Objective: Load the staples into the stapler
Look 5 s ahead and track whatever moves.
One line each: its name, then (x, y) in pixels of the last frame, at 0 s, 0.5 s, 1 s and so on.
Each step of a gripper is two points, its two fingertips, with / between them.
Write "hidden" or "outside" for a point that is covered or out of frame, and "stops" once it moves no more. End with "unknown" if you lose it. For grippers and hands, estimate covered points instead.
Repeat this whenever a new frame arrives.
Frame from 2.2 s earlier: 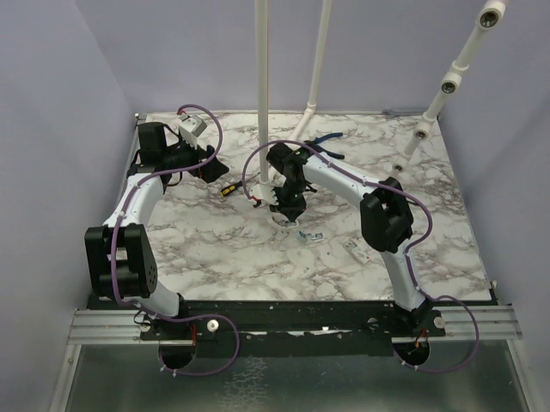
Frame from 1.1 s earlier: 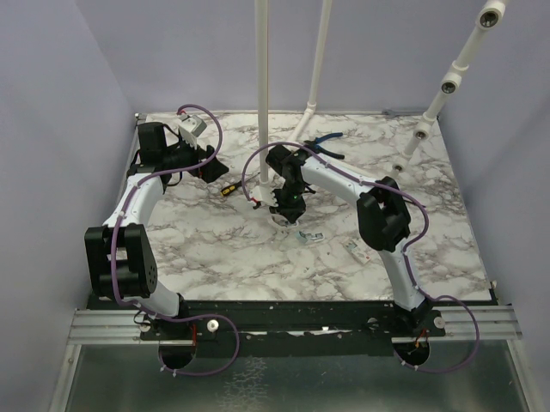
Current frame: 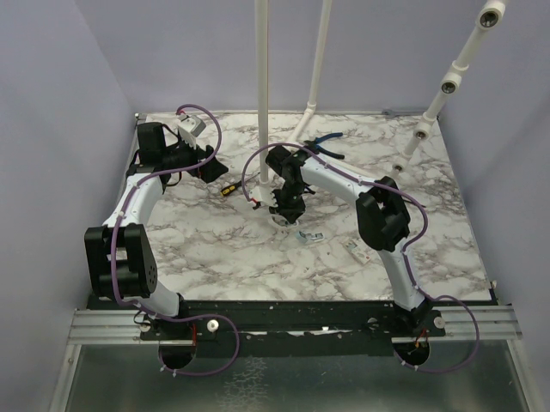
robot's left gripper: (208, 154)/(227, 167) (209, 154)/(227, 168) (209, 154)/(227, 168) (209, 154)/(227, 168) (209, 154)/(227, 168) (232, 181)/(241, 198) (264, 203)/(266, 222) (271, 215)/(271, 223) (281, 215)/(281, 221) (285, 212)/(286, 220) (282, 204)/(286, 225)
robot's right gripper: (290, 222)/(290, 221) (290, 223)/(290, 222) (290, 224)/(290, 222) (291, 225)/(290, 222) (291, 226)/(290, 221) (301, 221)/(300, 210) (296, 225)/(296, 215) (294, 225)/(294, 219) stops

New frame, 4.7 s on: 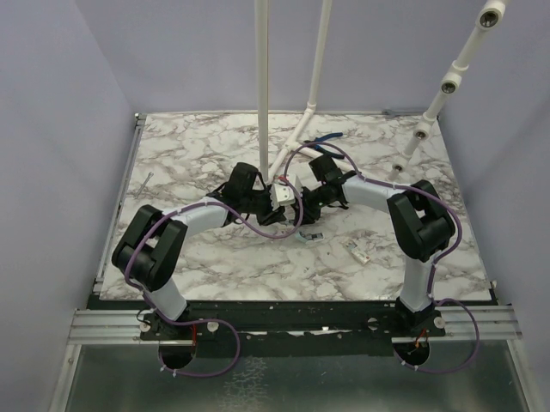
robot's left gripper: (285, 210)/(287, 219) (273, 199)/(278, 223) (269, 211)/(271, 224) (279, 217)/(280, 223) (290, 218)/(291, 223) (291, 213)/(293, 232) (281, 211)/(284, 233) (280, 209)/(281, 227) (280, 211)/(280, 228) (283, 214)/(282, 219) (283, 214)/(282, 223)
robot's right gripper: (294, 224)/(295, 220) (294, 224)/(294, 220) (293, 224)/(294, 220) (293, 224)/(294, 220) (293, 224)/(294, 221) (292, 223)/(293, 220) (291, 223)/(292, 220) (290, 227)/(292, 219) (293, 231)/(295, 221) (301, 229)/(303, 219) (307, 224)/(310, 215)

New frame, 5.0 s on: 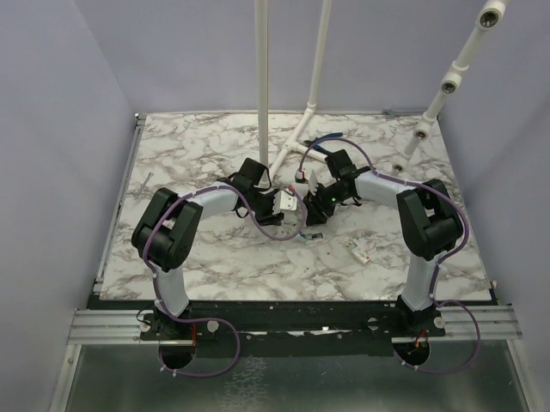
white mini stapler: (288, 221) (288, 220) (287, 215) (285, 209) (285, 207) (286, 206) (287, 205) (285, 208) (277, 207) (278, 207) (281, 208)
robot's left gripper: (283, 214)/(282, 224) (284, 214)/(281, 223) (281, 223)/(279, 228) (282, 207)/(282, 212) (282, 198)/(283, 203) (287, 198)/(287, 203) (287, 199)/(287, 204) (284, 205)/(284, 211) (277, 206)/(277, 211) (277, 207)/(277, 212) (283, 202)/(283, 208)
robot's right gripper: (307, 224)/(310, 215) (307, 224)/(311, 215) (310, 219)/(317, 210) (294, 201)/(300, 194) (288, 208)/(289, 206) (287, 209)/(286, 210) (288, 212)/(288, 212) (287, 211)/(287, 213) (287, 212)/(288, 213) (281, 211)/(282, 211) (281, 215)/(281, 216)

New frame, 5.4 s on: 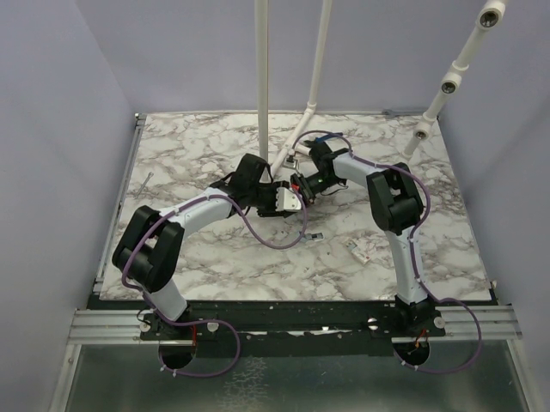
white mini stapler: (284, 209) (283, 209) (282, 210) (281, 211) (279, 213) (272, 217) (262, 226) stops
robot's left gripper: (285, 197)/(284, 211) (285, 198)/(282, 219) (287, 205)/(286, 213) (286, 206)/(285, 213) (286, 205)/(285, 212) (274, 209)/(273, 216) (257, 226)/(255, 232) (255, 217)/(252, 240) (264, 201)/(264, 229) (295, 223)/(293, 240) (305, 225)/(305, 232)
robot's right gripper: (283, 216)/(282, 217) (282, 219)/(282, 219) (283, 219)/(282, 219) (283, 220)/(282, 221) (284, 222)/(283, 222) (285, 220)/(285, 218) (298, 225)/(302, 209) (306, 233)/(311, 216) (318, 245)/(320, 222) (320, 241)/(322, 224) (318, 236)/(320, 226)

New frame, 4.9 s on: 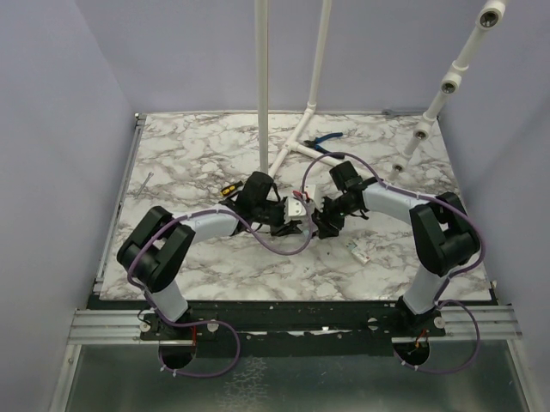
light blue mini stapler: (311, 233) (312, 233) (312, 232) (312, 231) (313, 228) (315, 226) (315, 222) (316, 223) (313, 226) (310, 228) hidden
robot's left gripper: (302, 224)/(302, 232) (309, 226)/(310, 233) (301, 221)/(307, 240) (303, 224)/(316, 247) (296, 219)/(312, 240) (297, 217)/(314, 237) (303, 224)/(308, 230) (303, 225)/(307, 231) (298, 229)/(299, 237) (308, 224)/(306, 232) (312, 223)/(309, 231)
robot's right gripper: (319, 237)/(320, 226) (316, 239)/(318, 227) (322, 239)/(325, 222) (323, 239)/(327, 223) (327, 238)/(331, 223) (329, 238)/(335, 223) (330, 238)/(337, 224) (330, 240)/(337, 226) (326, 227)/(334, 213) (320, 229)/(320, 224) (310, 235)/(308, 233)

